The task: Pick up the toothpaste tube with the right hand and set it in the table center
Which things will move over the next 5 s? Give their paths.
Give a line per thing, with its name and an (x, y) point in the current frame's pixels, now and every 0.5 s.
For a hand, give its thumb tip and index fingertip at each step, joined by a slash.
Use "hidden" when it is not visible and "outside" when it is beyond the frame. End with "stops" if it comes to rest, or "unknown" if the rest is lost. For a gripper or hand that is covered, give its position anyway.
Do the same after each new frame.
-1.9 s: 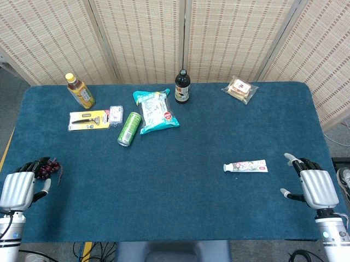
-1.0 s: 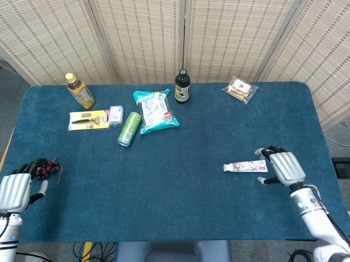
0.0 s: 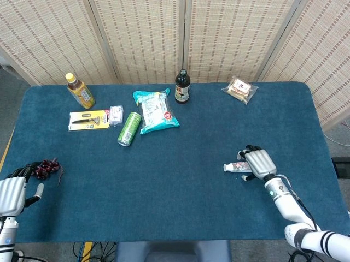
white floral toothpaste tube: (247, 166) (247, 166) (247, 166) (248, 169) (247, 170) (241, 170) (233, 168) (221, 167) (204, 170) (191, 172) (186, 173)
left robot hand: (42, 185)/(40, 163) (40, 186)/(38, 163) (38, 186)/(36, 164) (39, 187)/(37, 164) (39, 187)/(38, 164) (43, 184)/(42, 160) (60, 178)/(64, 155) (81, 173)/(90, 151) (106, 174)/(118, 153) (124, 181)/(140, 161) (134, 186)/(152, 168)
right robot hand: (243, 177)/(238, 158) (236, 176)/(234, 159) (237, 175)/(235, 161) (238, 175)/(237, 163) (237, 175)/(237, 164) (232, 174)/(232, 164) (225, 170)/(223, 159) (213, 169)/(208, 157) (194, 174)/(187, 162) (181, 177)/(174, 165) (176, 178)/(168, 166)

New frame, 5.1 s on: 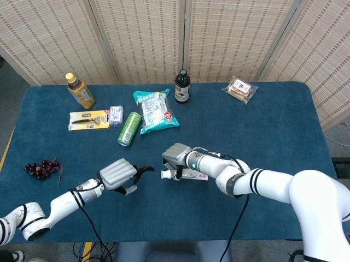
white floral toothpaste tube: (185, 174) (184, 174) (183, 174) (183, 174) (183, 174) (183, 173) (180, 174) (177, 175) (178, 173) stops
left robot hand: (136, 187)/(154, 169) (140, 190)/(158, 173) (144, 192)/(162, 175) (143, 189)/(161, 174) (141, 189)/(159, 174) (140, 190)/(158, 175) (139, 190)/(155, 177) (139, 190)/(154, 178) (139, 190)/(154, 178) (130, 186)/(145, 173) (126, 185)/(141, 171)
right robot hand: (175, 178)/(167, 166) (174, 178)/(167, 166) (173, 179)/(166, 167) (172, 179)/(165, 166) (171, 179)/(165, 167) (171, 179)/(165, 167) (171, 179)/(165, 167) (170, 179)/(164, 167) (172, 176)/(165, 164) (177, 174)/(169, 163) (178, 171)/(160, 153)

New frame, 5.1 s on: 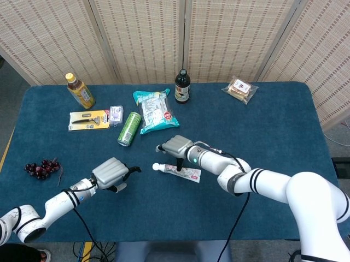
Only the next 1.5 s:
left robot hand: (126, 185)/(141, 171) (118, 175)/(131, 158) (72, 166)/(76, 146) (45, 182)/(44, 160)
right robot hand: (178, 170)/(157, 150) (186, 158)/(170, 132) (244, 149)/(239, 120) (286, 170)/(290, 142)

